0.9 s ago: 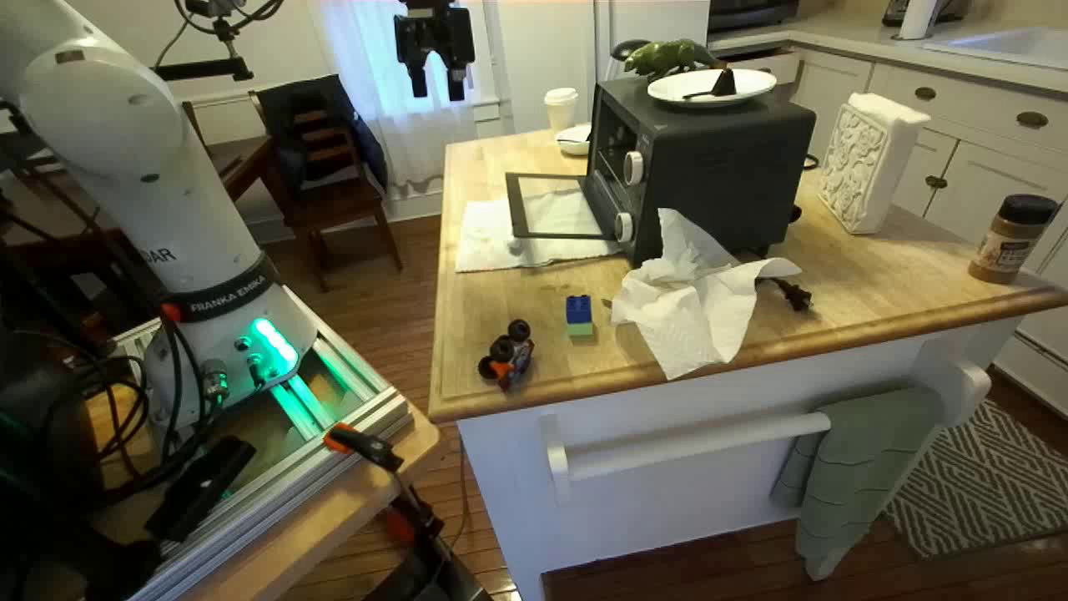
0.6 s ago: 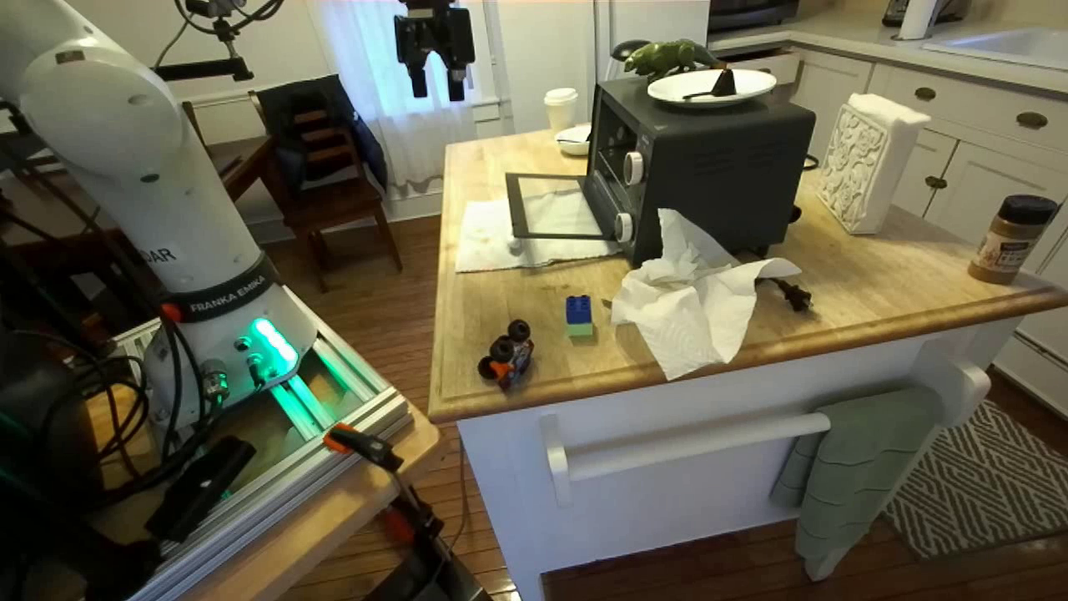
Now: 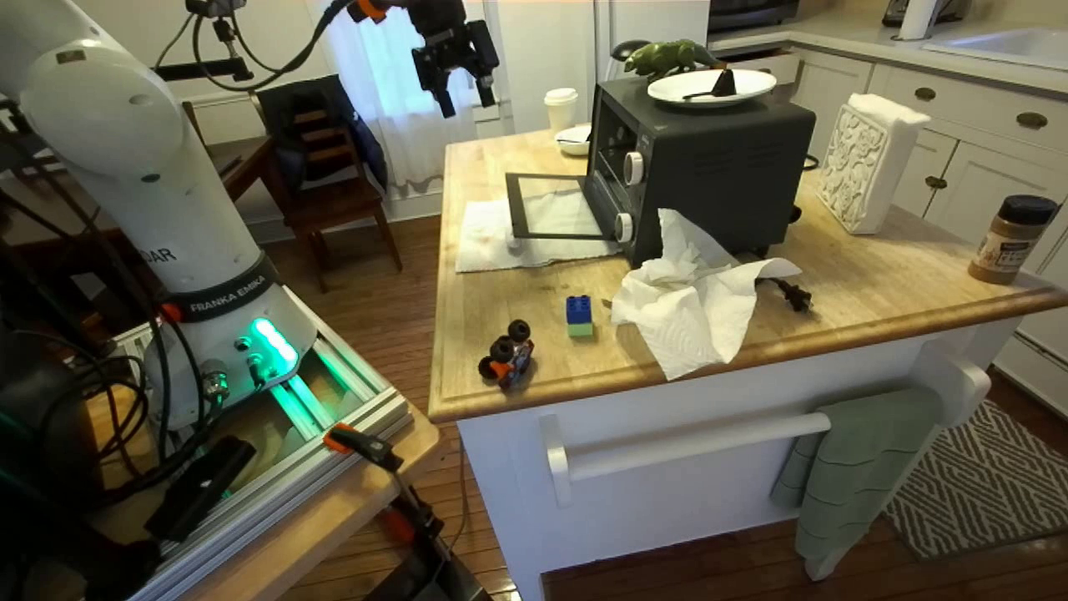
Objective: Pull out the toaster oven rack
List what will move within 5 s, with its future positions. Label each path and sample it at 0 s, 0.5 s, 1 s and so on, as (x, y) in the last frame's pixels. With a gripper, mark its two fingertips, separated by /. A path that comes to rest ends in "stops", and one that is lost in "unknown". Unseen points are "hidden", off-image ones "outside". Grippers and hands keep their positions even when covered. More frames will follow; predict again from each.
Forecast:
gripper: (489, 105)/(453, 115) (523, 121)/(489, 144) (546, 129)/(514, 158) (554, 132)/(521, 161) (561, 124)/(533, 156) (577, 122)/(556, 162) (591, 125)/(573, 168) (607, 122)/(589, 166) (621, 125)/(604, 166) (624, 145)/(616, 164) (620, 158)/(618, 163)

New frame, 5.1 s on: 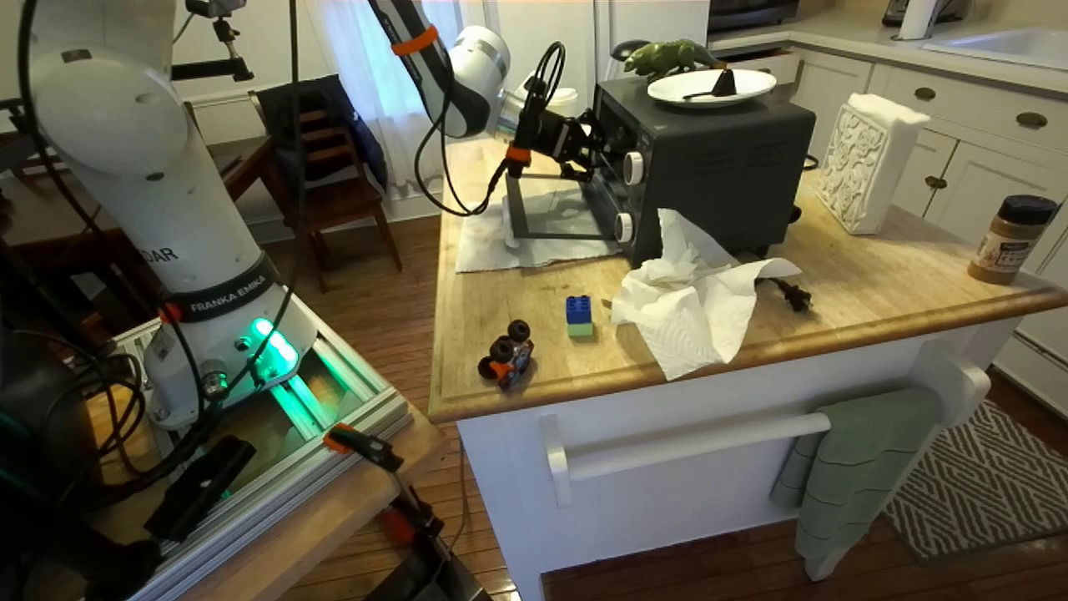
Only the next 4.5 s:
wire oven rack: (634, 170) (622, 172) (609, 173) (594, 173) (584, 172) (578, 192) stops
tan twine spool: hidden hidden (621, 142) (611, 144) (603, 144) (593, 151) stops
gripper: (619, 158)/(617, 163) (603, 159)/(601, 165) (581, 160)/(579, 165) (567, 161)/(564, 166) (556, 160)/(554, 165) (543, 173)/(534, 190) (544, 157)/(523, 196) (533, 145)/(503, 179) (535, 161)/(498, 179) (505, 169)/(471, 169)

